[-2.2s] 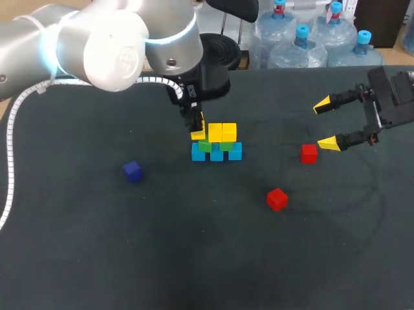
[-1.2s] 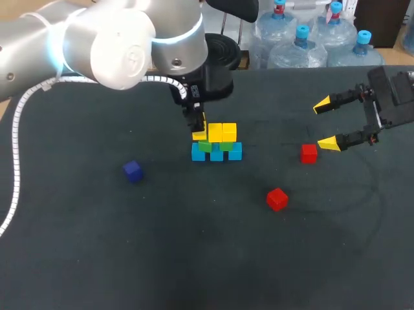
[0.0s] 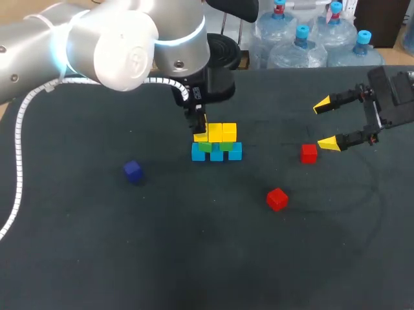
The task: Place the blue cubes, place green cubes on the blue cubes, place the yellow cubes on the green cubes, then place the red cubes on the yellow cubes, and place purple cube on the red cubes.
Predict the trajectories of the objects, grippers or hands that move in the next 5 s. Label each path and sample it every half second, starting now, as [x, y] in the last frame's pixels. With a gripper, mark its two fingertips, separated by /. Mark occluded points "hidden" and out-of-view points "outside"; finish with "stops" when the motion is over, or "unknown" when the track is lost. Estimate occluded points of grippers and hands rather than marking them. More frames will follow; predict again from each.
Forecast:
robot's left gripper: [202, 124]/[202, 134] [203, 125]/[203, 134] [202, 118]/[202, 141] [202, 106]/[202, 135] [174, 74]/[179, 105] [138, 71]/[148, 104] [149, 81]/[160, 118] [180, 106]/[174, 148] [205, 121]/[179, 159] [224, 135]/[192, 168] [238, 149]/[205, 179]

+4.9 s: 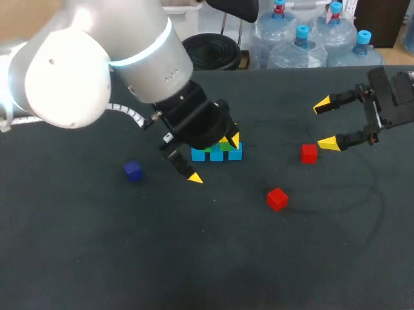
red cube: [277, 200] [277, 200] [277, 200] [277, 200] [277, 200] [277, 200] [277, 200] [277, 200] [275, 194] [259, 168] [231, 137]
robot's left gripper: [235, 146]/[201, 177] [257, 160]/[225, 189] [268, 167]/[238, 196] [280, 173]/[251, 201] [285, 177]/[256, 203] [285, 182]/[259, 205] [287, 186]/[263, 205] [282, 190]/[268, 201] [279, 189]/[269, 197] [261, 157]/[254, 168] [221, 115]/[218, 127]

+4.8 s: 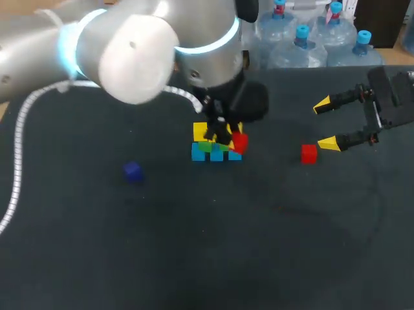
red cube: [238, 143] [220, 127] [207, 115] [208, 116] [210, 118] [210, 119] stops
robot's left gripper: [236, 132]/[230, 143] [205, 106]/[204, 118] [200, 107]/[200, 119] [202, 107]/[202, 118] [206, 109]/[205, 120] [205, 112]/[204, 123] stops

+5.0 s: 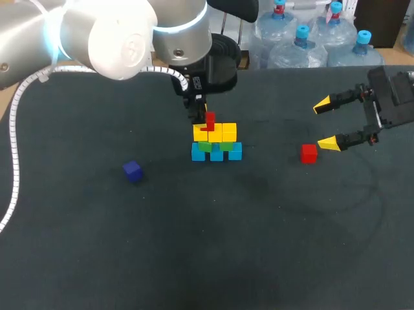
robot's left gripper: [203, 114]/[202, 124] [203, 113]/[202, 125] [204, 113]/[203, 124] [205, 110]/[204, 125] [206, 88]/[205, 119] [170, 68]/[176, 101] [136, 78]/[144, 112] [108, 89]/[113, 124] [99, 95]/[106, 130] stops
robot's right gripper: [320, 143]/[316, 111] [320, 143]/[316, 111] [320, 143]/[316, 111] [320, 143]/[316, 111] [320, 143]/[316, 111] [320, 143]/[316, 111] [320, 143]/[316, 111] [320, 143]/[316, 111] [320, 143]/[316, 111] [332, 146]/[327, 113] [341, 157]/[335, 124]

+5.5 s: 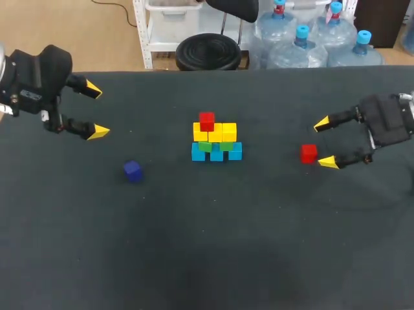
red cube: [309, 154] [309, 154] [309, 154] [311, 154] [302, 133] [279, 116] [251, 111] [232, 109] [227, 112] [226, 115] [224, 119]
robot's right gripper: [321, 161]/[317, 130] [312, 158]/[310, 136] [310, 155]/[308, 144] [312, 156]/[311, 146] [305, 135]/[303, 125] [281, 116]/[279, 105] [250, 112]/[249, 101] [231, 110]/[230, 99] [227, 114]/[227, 103] [225, 117]/[225, 106] [223, 120]/[224, 110]

